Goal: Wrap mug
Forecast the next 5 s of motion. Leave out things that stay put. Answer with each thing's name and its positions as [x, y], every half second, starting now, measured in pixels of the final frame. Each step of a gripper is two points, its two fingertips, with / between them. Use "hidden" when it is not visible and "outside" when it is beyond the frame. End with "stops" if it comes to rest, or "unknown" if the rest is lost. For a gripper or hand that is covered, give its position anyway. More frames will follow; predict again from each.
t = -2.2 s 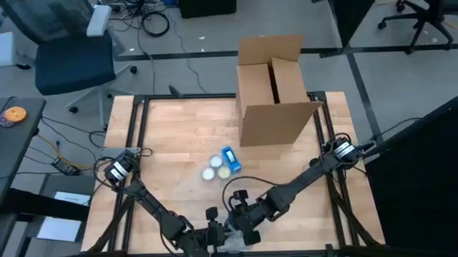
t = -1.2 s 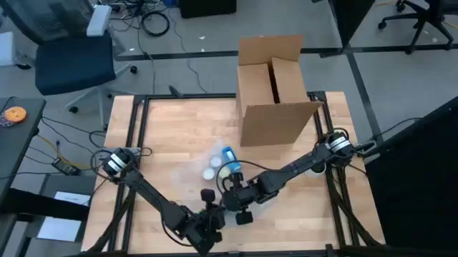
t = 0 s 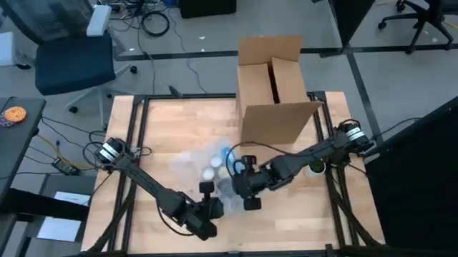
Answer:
left gripper: [218, 200]/[219, 203] [216, 198]/[218, 207] [215, 196]/[218, 210] [216, 196]/[221, 214] [223, 201]/[228, 219] [220, 196]/[221, 201] [223, 191]/[224, 195] [226, 186]/[228, 189] [228, 184]/[229, 187] [225, 183]/[227, 187] [217, 186]/[219, 200]
right gripper: [230, 183]/[232, 190] [226, 184]/[228, 191] [222, 186]/[224, 192] [219, 190]/[221, 195] [218, 196]/[220, 201] [218, 194]/[220, 199] [224, 192]/[225, 197] [229, 189]/[231, 194] [228, 189]/[230, 194] [225, 188]/[227, 193] [224, 184]/[226, 189]

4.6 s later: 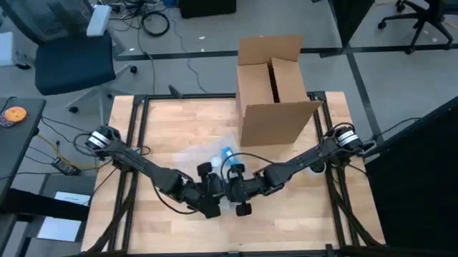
clear bubble wrap sheet: [213, 173] [214, 172] [215, 173] [215, 172] [216, 172] [216, 172] [217, 171] [220, 171] [222, 172] stops
left gripper: [224, 183]/[225, 186] [215, 186]/[218, 203] [220, 188]/[221, 202] [214, 180]/[216, 187] [215, 178]/[218, 187] [219, 180]/[222, 192] [224, 183]/[226, 194] [228, 184]/[230, 195] [233, 187]/[234, 198] stops
right gripper: [225, 188]/[226, 193] [224, 183]/[225, 188] [225, 183]/[226, 188] [226, 184]/[227, 189] [226, 184]/[228, 189] [227, 184]/[229, 189] [229, 184]/[231, 189] [230, 185]/[231, 190] [232, 187]/[233, 192] [234, 190]/[235, 195] [234, 194]/[236, 199]

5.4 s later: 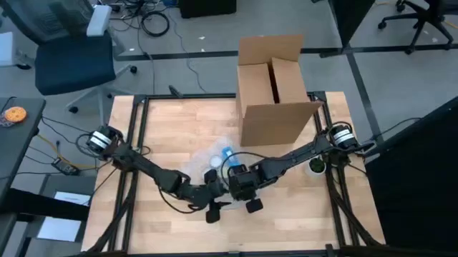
clear bubble wrap sheet: [220, 175] [221, 176] [222, 176] [222, 177] [221, 178] [220, 180] [221, 181] [226, 184] [231, 188] stops
left gripper: [230, 191]/[232, 203] [229, 193]/[230, 204] [228, 192]/[230, 203] [229, 193]/[230, 204] [230, 193]/[231, 204] [229, 193]/[231, 205] [226, 192]/[228, 203] [226, 189]/[227, 197] [234, 187]/[235, 194] [235, 182]/[236, 188] [229, 170]/[230, 177]
right gripper: [233, 192]/[235, 197] [234, 192]/[237, 198] [236, 193]/[239, 198] [235, 198]/[238, 203] [233, 200]/[236, 205] [233, 200]/[236, 205] [234, 200]/[237, 205] [238, 201]/[241, 206] [243, 204]/[246, 207] [243, 202]/[246, 205] [240, 200]/[244, 204]

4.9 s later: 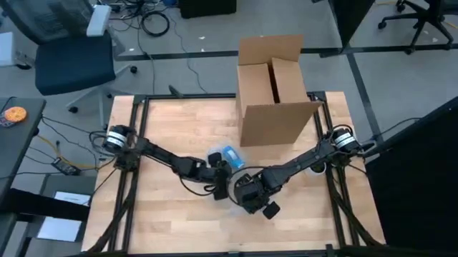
clear bubble wrap sheet: [232, 186] [230, 183] [228, 179] [228, 181] [229, 182] [228, 183] [229, 184] [232, 185] [238, 187] [243, 195] [244, 197]
left gripper: [232, 175]/[233, 181] [216, 153]/[218, 164] [208, 158]/[210, 169] [208, 164]/[210, 174] [198, 165]/[199, 173] [187, 169]/[187, 173] [193, 175]/[193, 177] [203, 181]/[203, 183] [218, 194]/[217, 197] [231, 215]/[230, 217] [235, 224]/[234, 226]

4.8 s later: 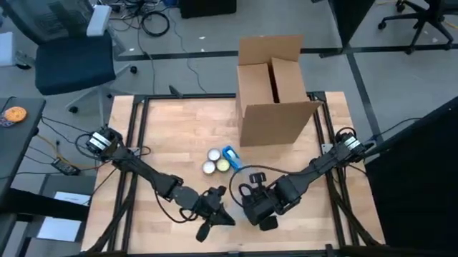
left gripper: [235, 223]/[235, 225] [234, 225]/[233, 227] [234, 226]/[233, 228] [233, 228]/[232, 230] [232, 231]/[231, 233] [232, 231]/[230, 233] [231, 226]/[230, 228] [225, 228]/[224, 231] [220, 232]/[219, 234] stops
right gripper: [246, 204]/[249, 208] [243, 202]/[245, 206] [243, 193]/[245, 197] [244, 184]/[245, 188] [247, 183]/[249, 187] [252, 189]/[255, 196] [254, 192]/[258, 203] [253, 187]/[256, 193] [256, 187]/[259, 192] stops

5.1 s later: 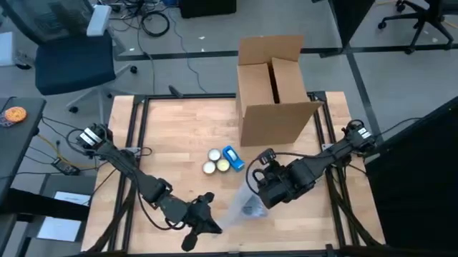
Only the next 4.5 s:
clear bubble wrap sheet: [244, 203] [243, 201] [242, 198] [242, 199] [241, 205] [241, 209] [241, 211] [241, 212] [240, 214] [239, 216]
left gripper: [223, 231]/[221, 233] [225, 225]/[224, 227] [227, 220]/[226, 222] [227, 220]/[226, 222] [223, 230]/[222, 232] [221, 235]/[220, 237] [221, 232]/[220, 234] stops
right gripper: [259, 187]/[262, 191] [256, 190]/[259, 195] [252, 194]/[255, 199] [249, 190]/[252, 195] [246, 177]/[250, 181] [245, 172]/[249, 175] [246, 179]/[249, 183] [242, 182]/[245, 186] [245, 196]/[249, 200] [248, 208]/[252, 213]

